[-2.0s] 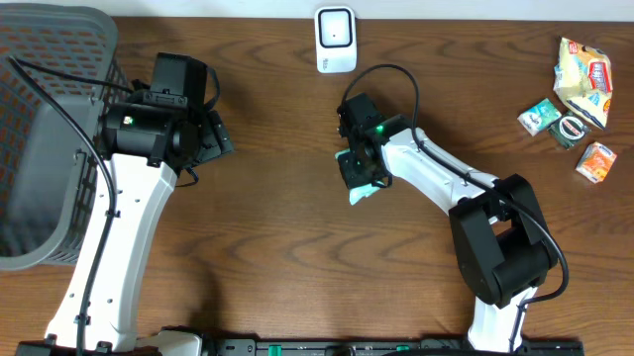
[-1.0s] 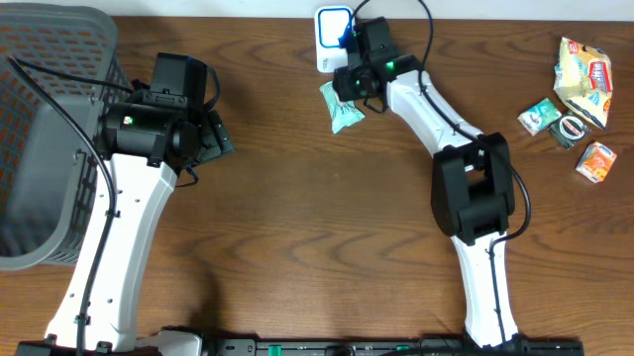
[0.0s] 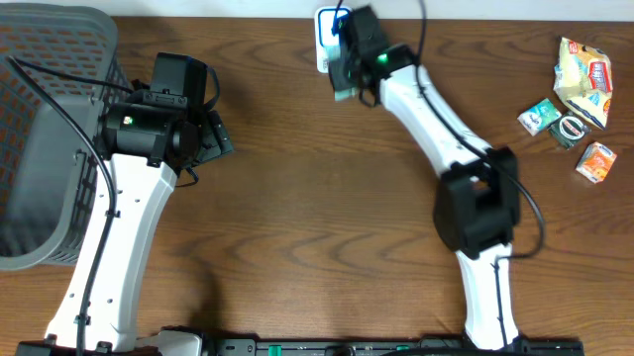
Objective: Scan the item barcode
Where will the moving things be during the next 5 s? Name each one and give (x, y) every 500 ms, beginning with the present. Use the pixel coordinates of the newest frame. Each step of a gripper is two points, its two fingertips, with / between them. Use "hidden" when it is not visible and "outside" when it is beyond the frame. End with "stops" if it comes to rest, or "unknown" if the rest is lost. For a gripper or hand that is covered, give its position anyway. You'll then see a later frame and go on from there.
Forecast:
mint green wrapped packet: (343, 72) (331, 21) (357, 15) (528, 90) (557, 110) (512, 133) stops
right gripper: (342, 75)/(339, 63) (331, 31)/(331, 20) (359, 27)/(360, 15) (521, 87)/(527, 77) (550, 106)/(562, 87) (546, 105)/(569, 70) (510, 161)/(557, 119) (495, 225)/(553, 183) (487, 226)/(546, 191) (473, 212)/(534, 202) (462, 215)/(525, 209)

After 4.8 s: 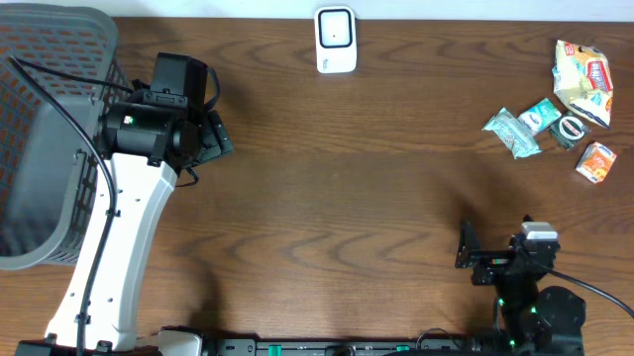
right gripper: (464, 220)/(527, 215) (459, 207)/(522, 201) (455, 198)/(517, 191) (452, 202)/(514, 192) (450, 205)/(510, 194) stops

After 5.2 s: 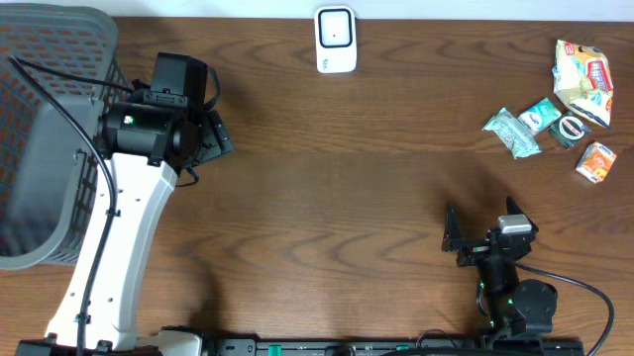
left gripper: (154, 101)/(211, 141) (154, 101)/(211, 141) (136, 108)/(197, 148) (119, 123)/(182, 164) (105, 132)/(170, 171) (116, 140)/(184, 177) (163, 130)/(237, 152) (170, 152)/(244, 173) (192, 143)/(258, 170) (187, 158)/(252, 183) (175, 170)/(240, 188)

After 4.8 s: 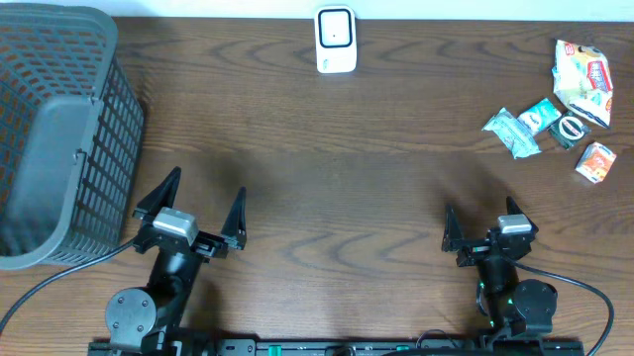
left gripper: (178, 166)/(244, 187) (170, 175)/(234, 189) (167, 183)/(229, 191) (176, 192)/(233, 196) (183, 198)/(237, 201) (183, 199)/(238, 201) (172, 199)/(228, 199) (164, 199)/(221, 198) stops

